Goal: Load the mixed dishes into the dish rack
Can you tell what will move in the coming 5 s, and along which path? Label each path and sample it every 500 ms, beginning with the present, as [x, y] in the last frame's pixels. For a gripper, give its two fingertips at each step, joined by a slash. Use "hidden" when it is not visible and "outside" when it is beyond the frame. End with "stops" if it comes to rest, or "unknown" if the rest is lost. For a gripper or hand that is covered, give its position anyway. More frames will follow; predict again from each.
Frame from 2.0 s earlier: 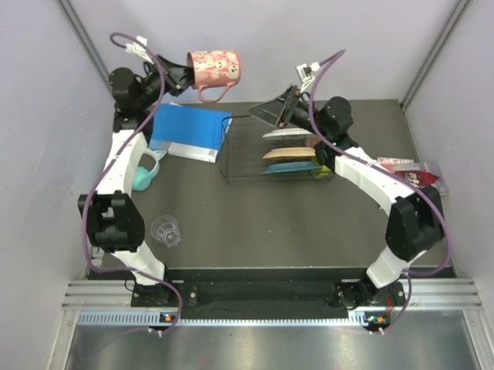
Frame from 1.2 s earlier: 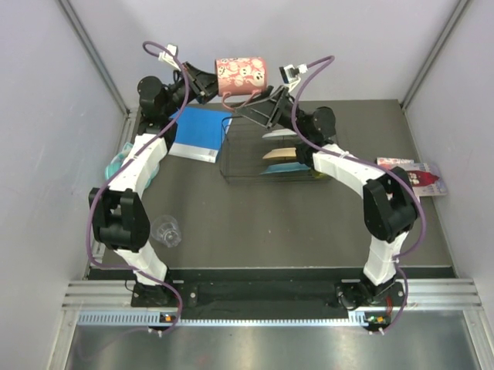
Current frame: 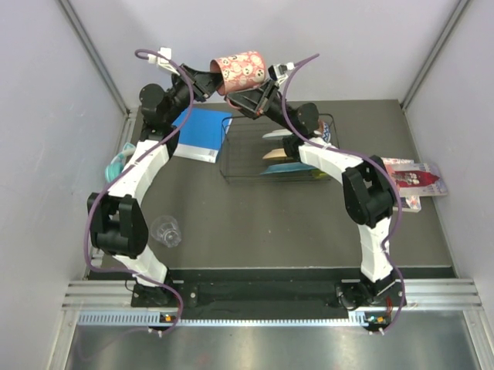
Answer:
pink patterned mug: [239, 74] [235, 82] [244, 80] [261, 65] [277, 74] [283, 83] [289, 85] [289, 93] [286, 105] [237, 143] [245, 148]
black wire dish rack: [279, 149] [279, 149] [279, 149] [279, 149] [279, 149] [279, 149] [280, 150] [287, 168] [290, 172] stops
white plate: [292, 134] [292, 134] [292, 134] [292, 134] [292, 134] [292, 134] [293, 135] [301, 155] [303, 160] stops
tan plate: [293, 153] [293, 153] [293, 153] [293, 153] [293, 153] [293, 153] [293, 155] [300, 178] [303, 182] stops
blue plate: [292, 167] [292, 167] [292, 167] [292, 167] [292, 167] [292, 167] [293, 169] [298, 194] [302, 199] stops
lime green bowl: [323, 161] [323, 161] [323, 161] [323, 161] [323, 161] [323, 161] [324, 162] [333, 186] [336, 189] stops
blue and red patterned bowl: [319, 136] [319, 136] [319, 136] [319, 136] [319, 136] [319, 136] [320, 136] [328, 156] stops
robot's left gripper: [227, 73]/[228, 73] [224, 92]/[230, 91] [198, 125]/[206, 123] [198, 150]/[212, 151] [211, 151]/[228, 150] [224, 155]/[242, 160] [227, 164]/[235, 167] [230, 184]/[239, 188] [228, 186]/[244, 191] [171, 150]/[186, 151] [172, 154]/[186, 155]
robot's right gripper: [225, 96]/[224, 97] [226, 105]/[225, 106] [231, 110]/[230, 111] [252, 86]/[254, 86] [270, 100]/[273, 99] [277, 109]/[280, 108] [283, 109]/[286, 109] [284, 117]/[287, 117] [283, 128]/[286, 128] [245, 162]/[248, 161] [253, 165]/[256, 163]

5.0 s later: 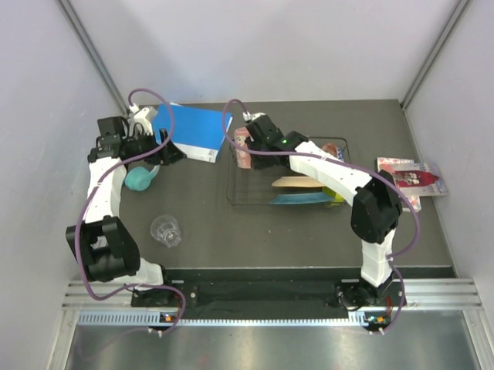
pink patterned mug: [245, 147] [244, 154] [243, 157] [247, 162] [248, 165] stops
clear drinking glass: [166, 230] [166, 230] [166, 230] [166, 230] [166, 230] [166, 230] [166, 230] [174, 217] [204, 169] [233, 121] [239, 119]
robot's left gripper: [172, 154]/[186, 155] [171, 156]/[184, 156] [170, 157]/[182, 157] [170, 149]/[181, 149] [164, 147]/[176, 149] [150, 196]/[160, 202] [155, 220]/[167, 228] [159, 229]/[161, 231] [167, 144]/[169, 145] [245, 114]/[245, 115] [247, 111]/[247, 112]
robot's right gripper: [253, 165]/[257, 164] [249, 171]/[253, 170] [252, 174]/[255, 173] [250, 183]/[265, 175] [242, 173]/[267, 160] [239, 150]/[268, 136] [256, 162]/[284, 150] [265, 161]/[294, 152] [258, 151]/[282, 141] [259, 140]/[259, 129] [262, 135]/[252, 132]

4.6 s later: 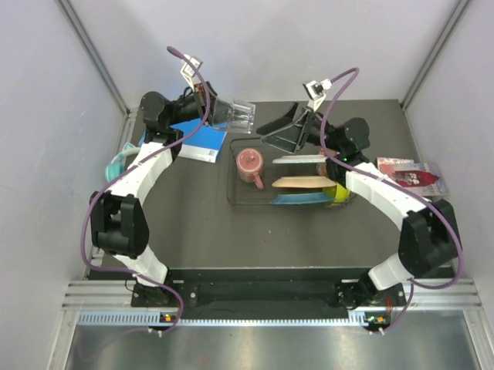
clear drinking glass: [234, 116] [241, 120] [246, 124] [246, 126] [244, 129] [250, 109] [249, 136] [248, 163] [246, 185] [248, 184] [251, 184]
robot's left gripper: [245, 111]/[244, 112] [250, 113]/[249, 115] [256, 120]/[256, 122] [256, 119]/[256, 120] [242, 130]/[246, 137] [177, 138]/[188, 147] [178, 168]/[191, 175] stops
robot's right gripper: [261, 138]/[257, 130] [262, 132]/[251, 130] [255, 128]/[246, 129] [249, 126]/[243, 129] [246, 134]/[241, 137] [249, 106]/[258, 102] [242, 181]/[256, 173] [245, 184]/[259, 175] [242, 185]/[256, 177] [242, 182]/[257, 174] [244, 192]/[258, 183]

